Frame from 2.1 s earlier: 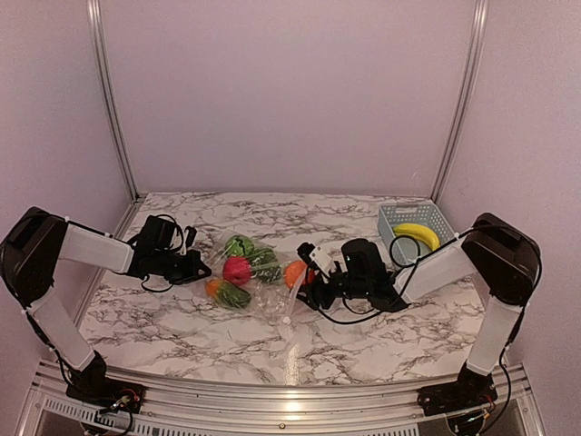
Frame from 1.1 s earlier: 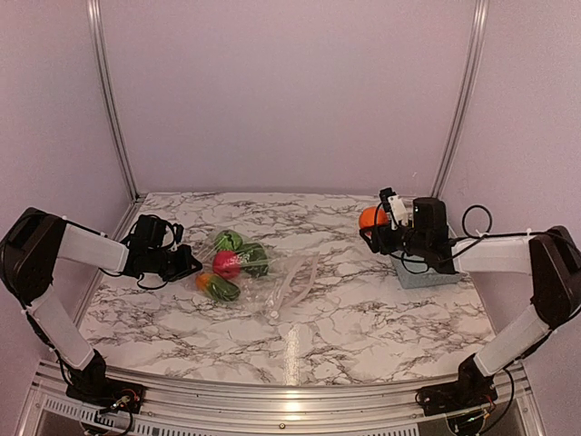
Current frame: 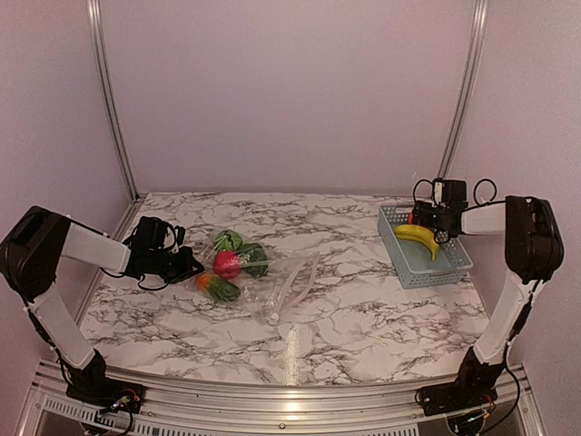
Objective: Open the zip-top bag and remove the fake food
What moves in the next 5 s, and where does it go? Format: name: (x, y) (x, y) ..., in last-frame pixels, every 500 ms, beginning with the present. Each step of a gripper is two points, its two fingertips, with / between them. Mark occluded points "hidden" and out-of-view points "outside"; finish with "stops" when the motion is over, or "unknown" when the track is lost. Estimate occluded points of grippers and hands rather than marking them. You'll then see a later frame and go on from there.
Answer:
clear zip-top bag: (254, 274) (254, 274) (254, 274) (254, 275) (253, 275) (247, 276) (238, 277) (234, 280) stops
toy orange: (414, 218) (404, 222) stops
orange-green toy mango: (218, 288) (219, 288) (220, 288) (221, 288) (223, 288) (225, 290) (226, 293) (225, 295) (225, 295) (240, 302) (274, 292)
robot's left gripper: (202, 269)/(202, 269) (203, 269)/(203, 269) (204, 269)/(204, 269) (205, 269)/(205, 269) (205, 269)/(205, 269) (209, 272)/(209, 272) (214, 274)/(214, 274) (215, 278)/(215, 278) (218, 280)/(218, 280) (211, 276)/(211, 276) (193, 268)/(193, 268)
robot's right gripper: (414, 212)/(438, 217) (402, 211)/(425, 212) (335, 247)/(352, 236) (303, 277)/(311, 266) (297, 296)/(301, 290) (277, 286)/(282, 278) (254, 302)/(260, 288) (240, 308)/(248, 290) (234, 307)/(240, 292) (249, 313)/(254, 299) (280, 305)/(287, 292)

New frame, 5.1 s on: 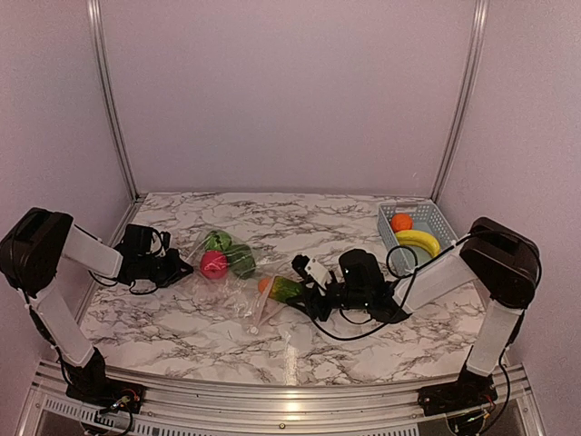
orange-green toy mango: (281, 290) (341, 240) (407, 223) (430, 216) (428, 225) (427, 230) stops
robot's left gripper: (191, 269)/(191, 269) (190, 269)/(190, 269) (190, 270)/(190, 270) (191, 270)/(191, 270) (191, 270)/(191, 270) (190, 270)/(190, 270) (190, 273)/(190, 273) (191, 274)/(191, 274) (194, 276)/(195, 274) (187, 250)/(199, 240) (194, 239)/(207, 231)
robot's right gripper: (288, 301)/(296, 288) (339, 251)/(351, 244) (411, 226)/(424, 226) (426, 219)/(439, 222) (421, 215)/(441, 219) (378, 214)/(395, 212) (316, 269)/(325, 261) (289, 284)/(294, 276) (275, 283)/(282, 273) stops

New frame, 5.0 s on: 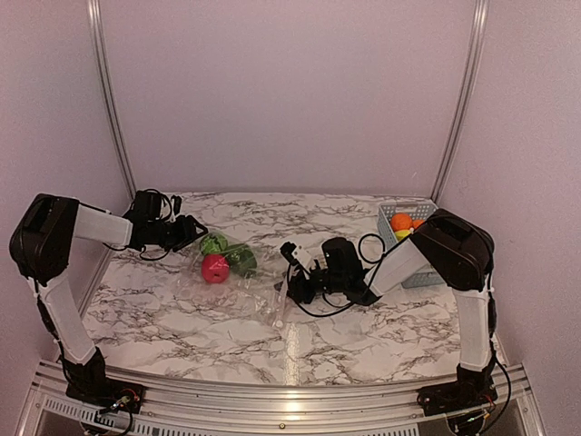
clear zip-top bag: (232, 279) (234, 282) stops
dark green toy pepper: (241, 260) (258, 269) (269, 276) (274, 277) (300, 281) (348, 246) (414, 231) (417, 252) (417, 256) hidden (415, 257)
light green toy cabbage: (214, 245) (231, 253) (242, 265) (240, 266) (223, 264) stops
red toy apple: (215, 269) (221, 277) (230, 286) (228, 290) (211, 286) stops
robot's left gripper: (194, 239)/(207, 231) (217, 249)/(219, 248) (231, 266)/(231, 266) (223, 267)/(223, 267) (196, 255)/(196, 255) (195, 256)/(196, 256) (197, 257)/(197, 257) stops
robot's right gripper: (276, 287)/(284, 276) (274, 288)/(284, 274) (270, 291)/(281, 275) (274, 289)/(282, 276) (295, 293)/(304, 280) (343, 259)/(356, 250) (409, 237)/(424, 237) (407, 247)/(427, 248) (383, 241)/(399, 238) (330, 269)/(341, 256) (306, 280)/(311, 271)

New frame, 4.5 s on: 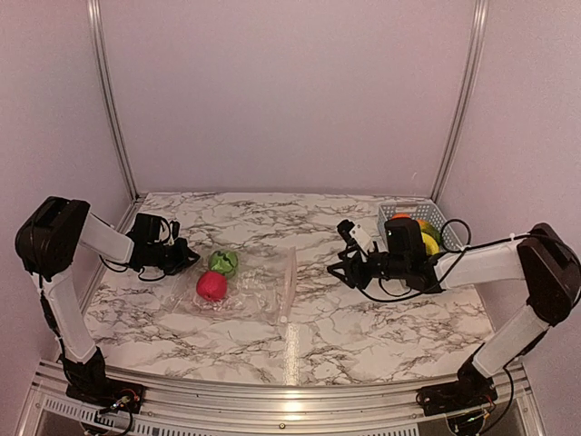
light green toy cabbage: (223, 263) (225, 264) (227, 267) (239, 271) (250, 272) (253, 271) (271, 283) (297, 288) (353, 250) (428, 235) (441, 252)
red toy apple: (212, 286) (212, 287) (212, 290) (223, 294) (232, 298) (234, 300) (232, 293) (227, 285) (226, 285) (227, 297) (228, 289)
robot's left gripper: (199, 259)/(199, 259) (201, 257)/(201, 257) (210, 263)/(210, 263) (230, 271)/(230, 271) (243, 275)/(243, 275) (249, 277)/(249, 277) (227, 269)/(227, 269) (210, 262)/(210, 262) stops
robot's right gripper: (328, 270)/(338, 257) (305, 280)/(310, 272) (275, 294)/(279, 285) (258, 294)/(265, 279) (252, 285)/(263, 266) (249, 280)/(260, 260) (269, 294)/(279, 275) (292, 299)/(303, 279) (350, 248)/(367, 238) (423, 229)/(443, 231) (432, 244)/(458, 248)

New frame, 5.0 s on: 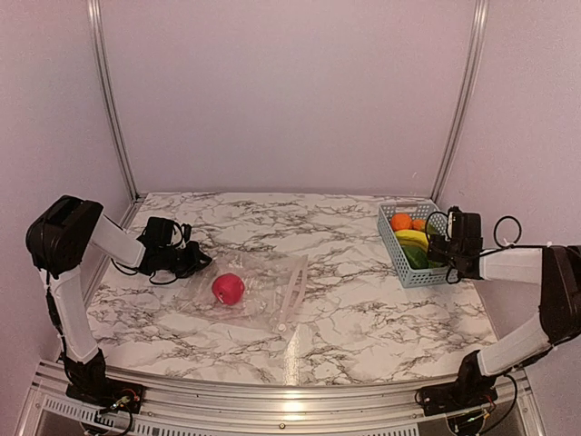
clear zip-top bag: (245, 290) (245, 290) (245, 290) (242, 290) (234, 292) (225, 296) (219, 297) (216, 296) (216, 297) (218, 293) (218, 291)
red toy apple: (228, 289) (228, 294) (226, 292) (228, 292) (226, 293) (223, 297) (220, 299) (215, 300) (226, 303) (260, 299) (331, 250)
robot's left gripper: (210, 262)/(210, 262) (210, 262)/(210, 262) (210, 262)/(210, 262) (210, 262)/(210, 262) (211, 264)/(211, 264) (218, 268)/(218, 267) (226, 267)/(226, 267) (229, 266)/(229, 266) (216, 264)/(216, 264) (191, 260)/(191, 260) (185, 260)/(185, 260)
robot's right gripper: (432, 243)/(457, 247) (416, 230)/(441, 230) (331, 271)/(343, 256) (292, 294)/(298, 280) (265, 303)/(272, 286) (244, 301)/(254, 280) (223, 312)/(234, 284) (213, 318)/(223, 289) (225, 319)/(233, 296) (256, 318)/(266, 295) (325, 255)/(342, 242)

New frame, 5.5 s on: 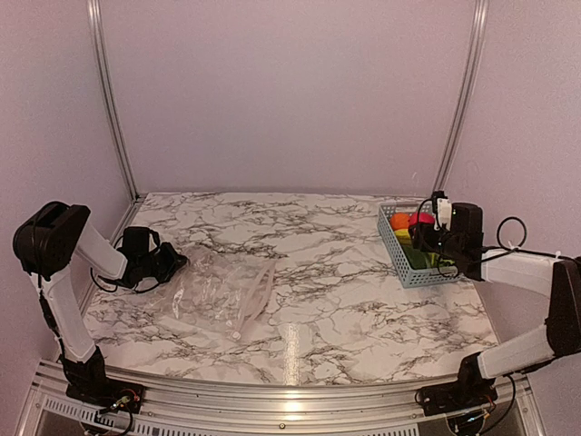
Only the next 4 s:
clear zip-top bag: (218, 291) (219, 291) (219, 292) (223, 292) (222, 288) (221, 287) (241, 282) (255, 276) (256, 275)
red toy apple: (422, 223) (425, 255) (428, 263) stops
robot's left gripper: (186, 259)/(186, 259) (186, 259)/(186, 259) (187, 253)/(187, 253) (194, 246)/(194, 246) (191, 236)/(191, 236) (188, 230)/(188, 230) (190, 236)/(190, 236) (179, 245)/(187, 237) (164, 251)/(184, 239)
robot's right gripper: (409, 228)/(429, 230) (414, 247)/(444, 251) (387, 224)/(413, 223) (308, 252)/(321, 249) (285, 257)/(290, 257) (282, 265)/(282, 265) (309, 242)/(309, 242) (315, 226)/(330, 224) (331, 238)/(352, 231)

